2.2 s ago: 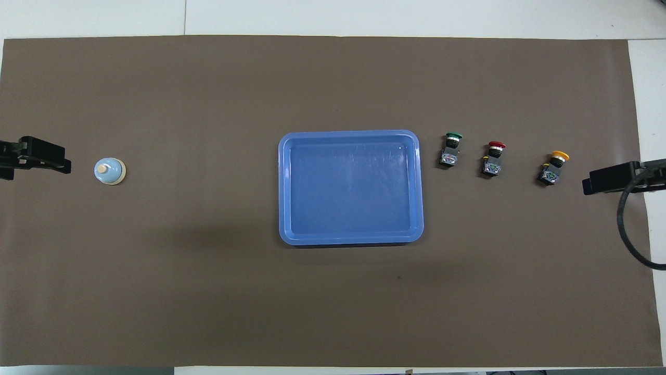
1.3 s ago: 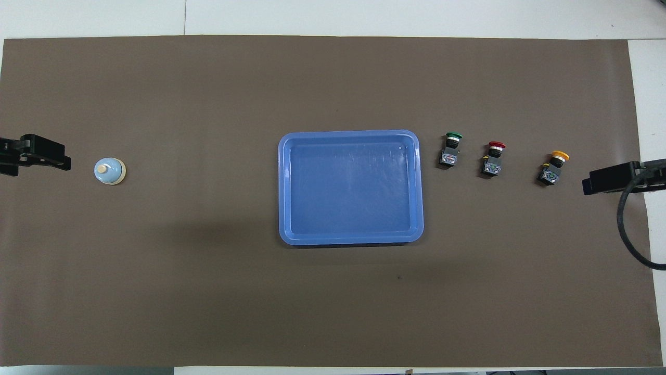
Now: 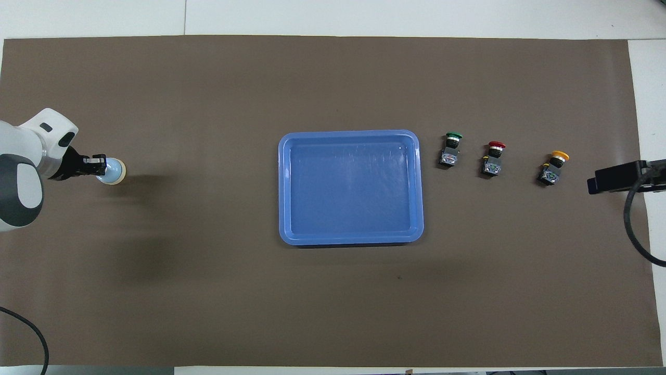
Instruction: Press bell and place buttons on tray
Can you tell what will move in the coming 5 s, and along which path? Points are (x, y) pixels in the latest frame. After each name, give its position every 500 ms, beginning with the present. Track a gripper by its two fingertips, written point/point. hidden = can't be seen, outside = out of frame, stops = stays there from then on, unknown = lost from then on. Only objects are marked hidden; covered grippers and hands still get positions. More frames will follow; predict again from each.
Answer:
green push button: (451, 150) (451, 150) (451, 150) (451, 150) (451, 150) (451, 150) (451, 150) hidden (387, 153) (387, 173) (387, 174)
left gripper: (105, 167)/(105, 172) (95, 159)/(95, 165) (82, 170)/(82, 177) (89, 179)/(89, 185) (90, 181)/(90, 188) (90, 182)/(89, 190) (87, 182)/(86, 189) (74, 178)/(73, 185) stops
right gripper: (588, 181)/(589, 192) (581, 172)/(582, 182) (521, 162)/(523, 172) (457, 147)/(464, 153) (447, 149)/(461, 154) (440, 152)/(460, 156) (435, 150)/(450, 153) (397, 139)/(412, 141) (378, 157)/(393, 159) (378, 177)/(394, 179) (386, 162)/(406, 165)

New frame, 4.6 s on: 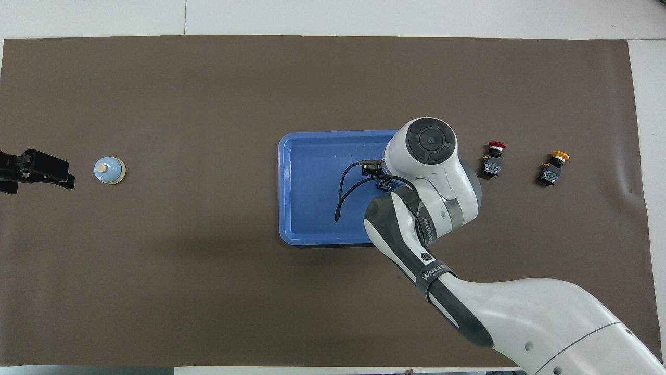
red push button: (493, 159) hidden (493, 159) (493, 159) (492, 159) (482, 150) hidden hidden hidden hidden (351, 175)
right gripper: (378, 178)/(394, 180) (387, 159)/(407, 163) (474, 144)/(494, 148) (482, 159)/(503, 163) (483, 163)/(500, 165) (473, 154)/(489, 157) (397, 158)/(413, 160) (345, 177)/(360, 178) (341, 180)/(358, 181) (398, 153)/(418, 155) (482, 135)/(502, 139)

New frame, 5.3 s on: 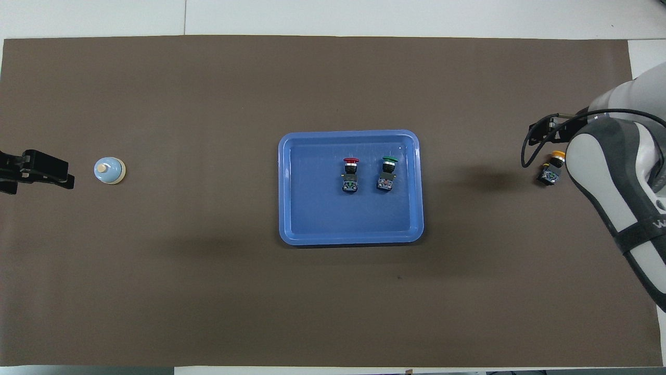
yellow push button: (554, 168) (554, 168) (554, 168) (554, 168) (553, 168) (545, 165) (505, 137) (413, 145) hidden hidden hidden
right gripper: (539, 135)/(558, 141) (567, 144)/(584, 153) (545, 156)/(563, 166) (544, 164)/(560, 172) (544, 168)/(559, 175) (536, 165)/(551, 172) (496, 137)/(511, 144) (404, 146)/(418, 152) (317, 185)/(333, 187) (308, 192)/(324, 191) (314, 193)/(329, 191)

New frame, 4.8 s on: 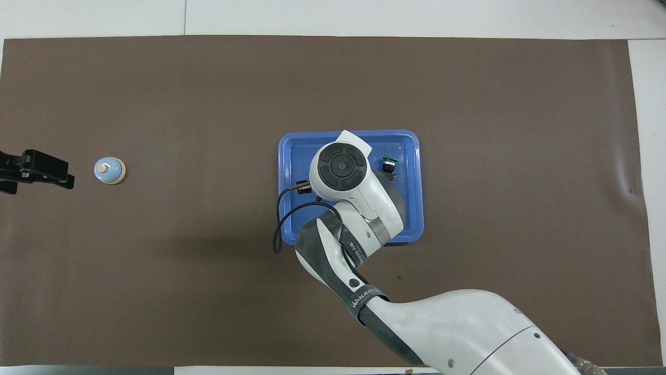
left gripper: (74, 178)/(73, 185) (74, 178)/(73, 185) (74, 178)/(73, 185) (74, 178)/(73, 185) (74, 178)/(73, 185) (74, 178)/(73, 185) (74, 178)/(73, 185) (72, 174)/(71, 181) (68, 163)/(68, 171) (87, 170)/(87, 175) (101, 167)/(101, 173)
right gripper: (313, 194)/(329, 192) (313, 193)/(329, 191) (303, 194)/(320, 194) (296, 190)/(317, 190) (339, 141)/(360, 144) (458, 115)/(472, 121) (531, 144)/(532, 155) (564, 179)/(567, 189) stops

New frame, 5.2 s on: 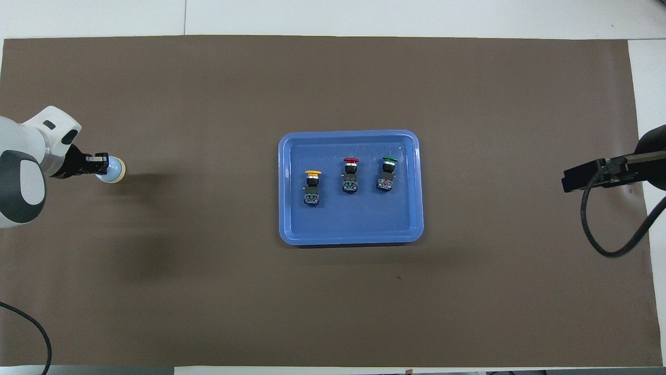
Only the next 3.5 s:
left gripper: (107, 166)/(107, 171) (104, 166)/(104, 171) (84, 171)/(84, 177) (76, 176)/(75, 184) (84, 175)/(83, 183) (87, 175)/(86, 182) (84, 171)/(83, 178) (80, 168)/(79, 175)

